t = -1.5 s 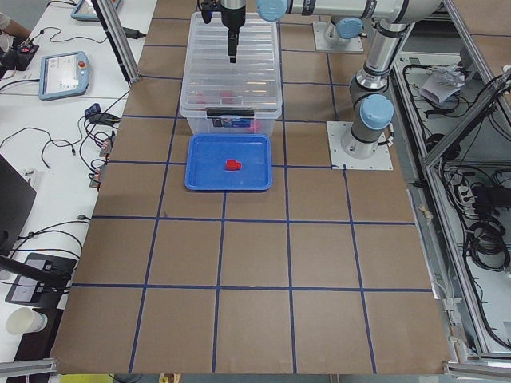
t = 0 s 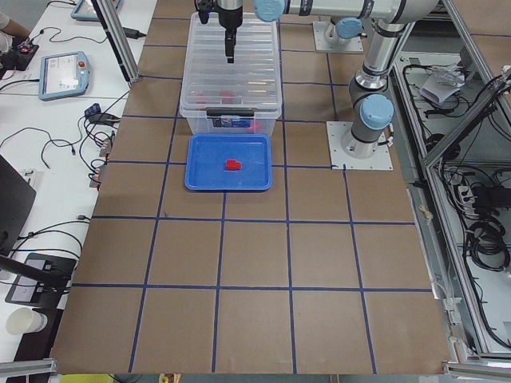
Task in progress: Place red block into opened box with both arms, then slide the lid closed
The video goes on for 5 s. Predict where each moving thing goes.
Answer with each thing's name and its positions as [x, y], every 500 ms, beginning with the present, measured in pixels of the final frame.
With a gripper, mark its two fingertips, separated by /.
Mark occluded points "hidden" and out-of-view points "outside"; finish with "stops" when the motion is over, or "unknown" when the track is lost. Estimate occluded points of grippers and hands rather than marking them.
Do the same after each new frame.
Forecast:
red block: [232, 165] [232, 165] [232, 165] [232, 165] [232, 165] [232, 165] [232, 165] [232, 165] [229, 158] [222, 146] [219, 127]
clear plastic lid: [232, 61] [232, 61] [232, 61] [232, 60] [232, 57] [232, 54] [233, 48] [233, 43] [233, 37] [234, 32] [234, 28]
robot's left gripper: [231, 64]/[233, 48] [235, 69]/[236, 53] [232, 97]/[230, 78] [226, 131]/[225, 110] [222, 161]/[223, 140] [227, 174]/[228, 155] [229, 176]/[230, 157] [232, 175]/[233, 159] [231, 171]/[232, 163] [223, 160]/[224, 152] [214, 127]/[215, 120]
robot's right gripper: outside [235, 7]/outside [235, 15]/[236, 5] [236, 17]/[237, 7] [235, 18]/[237, 8] [234, 15]/[236, 4] [234, 11]/outside [233, 6]/outside [233, 3]/outside outside outside

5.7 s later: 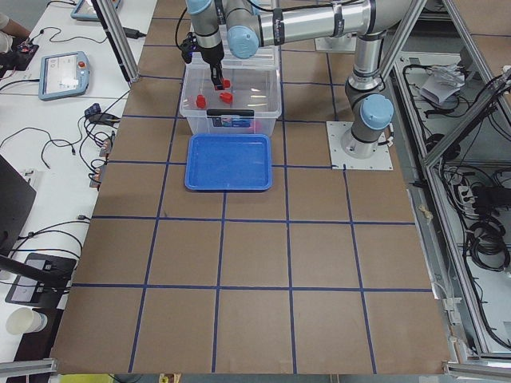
red block: [223, 84] [226, 86] [229, 94] [232, 102] [231, 107] hidden hidden hidden hidden hidden hidden
robot's left gripper: [221, 90]/[221, 83] [224, 92]/[224, 85] [228, 101]/[228, 95] [231, 107]/[231, 101] [228, 113]/[229, 107] [227, 115]/[227, 107] [224, 107]/[224, 91] [226, 79]/[226, 63] [231, 57]/[231, 41] [232, 54]/[232, 37] [232, 54]/[233, 37]

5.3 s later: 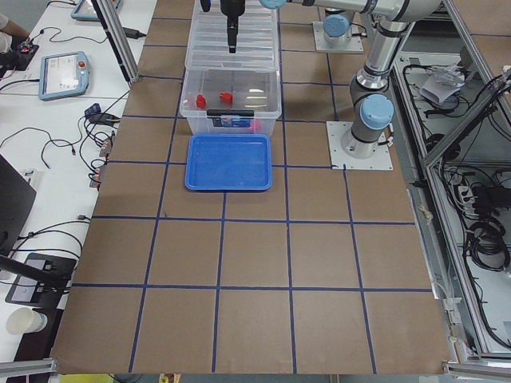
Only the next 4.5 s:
clear plastic lid: [233, 30] [233, 37] [232, 44] [232, 50] [232, 55] [232, 57] stops
robot's right gripper: outside outside [231, 1]/outside [230, 8]/outside [230, 12]/[234, 1] [230, 13]/[234, 3] [230, 14]/[234, 3] [228, 11]/[232, 0] outside outside

